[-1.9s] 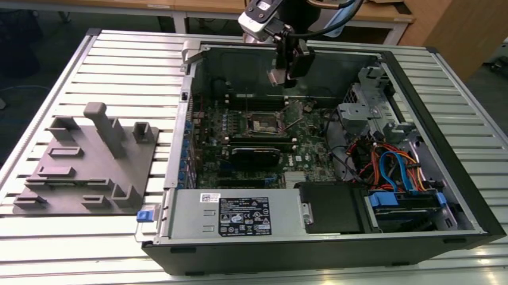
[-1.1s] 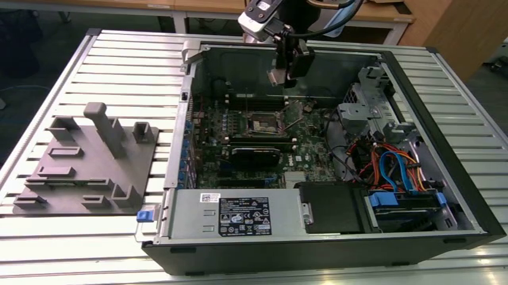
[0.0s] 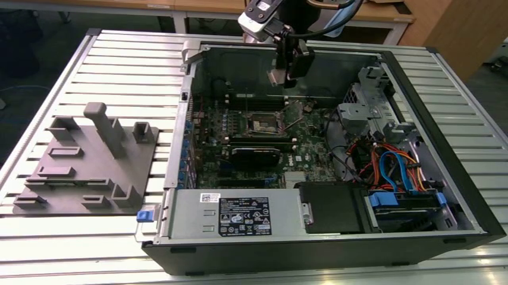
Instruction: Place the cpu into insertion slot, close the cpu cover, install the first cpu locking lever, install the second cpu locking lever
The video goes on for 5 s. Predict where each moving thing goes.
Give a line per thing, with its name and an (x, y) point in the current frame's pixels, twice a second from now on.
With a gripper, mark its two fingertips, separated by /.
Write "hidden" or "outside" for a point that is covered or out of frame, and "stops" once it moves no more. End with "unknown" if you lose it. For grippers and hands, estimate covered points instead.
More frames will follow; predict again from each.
silver CPU chip: (279, 76) (279, 76) (279, 77) (279, 78) (279, 79) (279, 80) (279, 81) (279, 82) (278, 82) (278, 84) (277, 86)
gripper: (286, 93)/(279, 77) (286, 93)/(279, 77) (286, 93)/(279, 77) (285, 94)/(280, 78) (285, 94)/(280, 79) (284, 97)/(279, 82) (284, 98)/(279, 83) (284, 98)/(279, 83) (284, 98)/(279, 83) (283, 100)/(278, 85) (281, 103)/(276, 87)

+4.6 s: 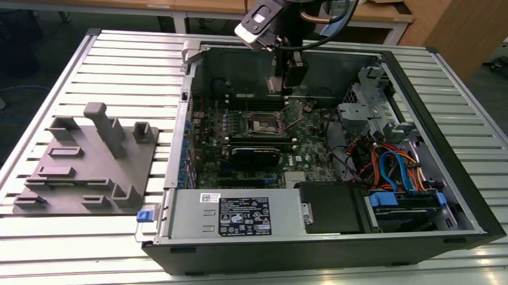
silver CPU chip: (278, 84) (277, 87) (275, 90) (274, 93) (273, 95) (272, 98) (272, 99) (272, 101) stops
gripper: (282, 101)/(278, 85) (280, 103)/(276, 88) (278, 106)/(275, 90) (276, 109)/(273, 93) (276, 112)/(273, 97) (275, 115)/(272, 100) (275, 116)/(272, 101) stops

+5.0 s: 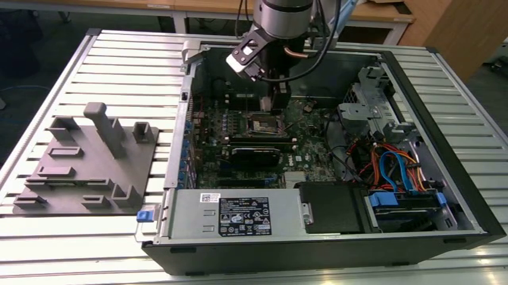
silver CPU chip: (271, 104) (270, 106) (269, 109) (269, 112) (268, 115) (267, 116) (266, 118) (265, 119) stops
gripper: (273, 119)/(271, 104) (273, 121)/(271, 106) (271, 124)/(269, 109) (270, 127)/(267, 112) (269, 129)/(267, 114) (269, 131)/(267, 116) (268, 133)/(266, 118) stops

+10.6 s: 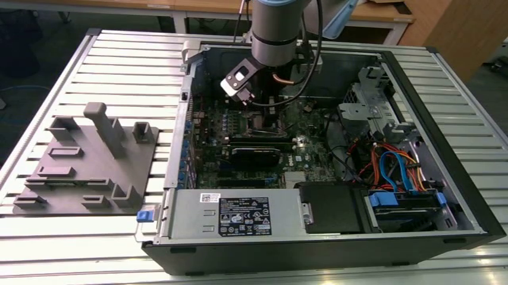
gripper: (266, 131)/(264, 119) (265, 127)/(265, 123) (265, 125)/(265, 125) (265, 125)/(265, 125) (265, 125)/(265, 125) (265, 125)/(265, 125) (263, 125)/(263, 125) (263, 122)/(263, 122) stops

